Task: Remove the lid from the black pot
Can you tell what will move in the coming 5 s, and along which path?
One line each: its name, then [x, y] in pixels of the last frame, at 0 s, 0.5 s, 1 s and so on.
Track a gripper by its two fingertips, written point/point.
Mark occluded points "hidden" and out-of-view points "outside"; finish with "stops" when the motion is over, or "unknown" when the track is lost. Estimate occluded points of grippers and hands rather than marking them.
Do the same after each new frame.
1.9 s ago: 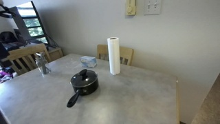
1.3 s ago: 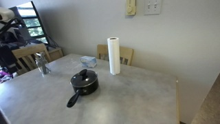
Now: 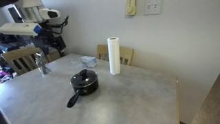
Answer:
gripper: [63, 56]/[48, 55] [67, 61]/[52, 61] [80, 69]/[66, 68] [81, 70]/[67, 69] [86, 76]/[72, 77] [94, 74]/[82, 75] [94, 75]/[82, 76] [92, 74]/[80, 73] [92, 75]/[80, 76] [91, 74]/[78, 76] [91, 76]/[78, 77]

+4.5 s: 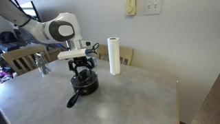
glass lid with black knob: [84, 78] [84, 78] [84, 78] [84, 78] [83, 77] [83, 69] [72, 66] [63, 68] [59, 75] [57, 81] [57, 81]
gripper: [91, 74]/[78, 76] [91, 76]/[78, 77] [90, 75]/[77, 75] [87, 74]/[79, 74] [87, 73]/[82, 74] [87, 65]/[81, 66] [76, 60]/[70, 61] [65, 63]/[59, 65] [60, 74]/[55, 76] [59, 76]/[55, 78] [62, 71]/[52, 75]

